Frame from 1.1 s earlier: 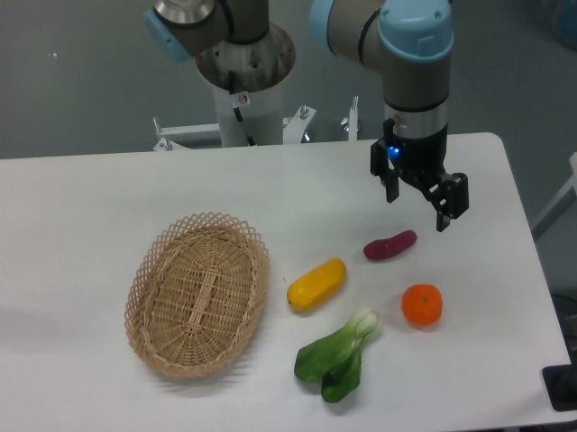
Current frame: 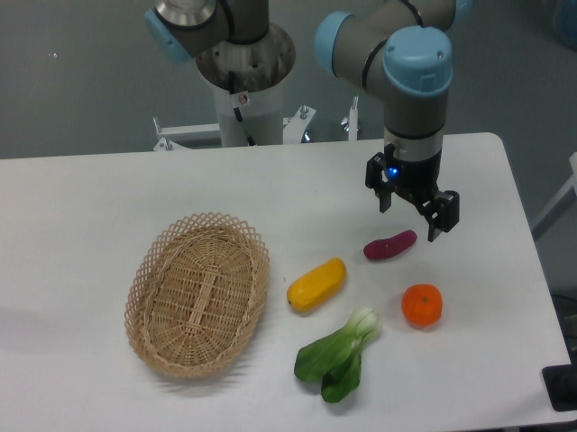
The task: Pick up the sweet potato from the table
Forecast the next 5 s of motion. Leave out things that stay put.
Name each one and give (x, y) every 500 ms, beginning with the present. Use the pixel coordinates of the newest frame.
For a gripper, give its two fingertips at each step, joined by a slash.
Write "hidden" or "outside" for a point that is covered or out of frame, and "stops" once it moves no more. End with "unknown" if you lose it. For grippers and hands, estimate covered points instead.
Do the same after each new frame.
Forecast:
purple sweet potato: (389, 246) (389, 246) (389, 246) (389, 246) (389, 246) (392, 248) (397, 253) (392, 261) (373, 274) stops
gripper: (431, 235)/(387, 209) (413, 244)/(374, 216) (409, 255)/(381, 219) (404, 263)/(377, 228) (398, 262)/(372, 227) (390, 252)/(382, 242) (399, 250)/(393, 242) (399, 275)/(390, 268) (381, 275)/(371, 270) stops

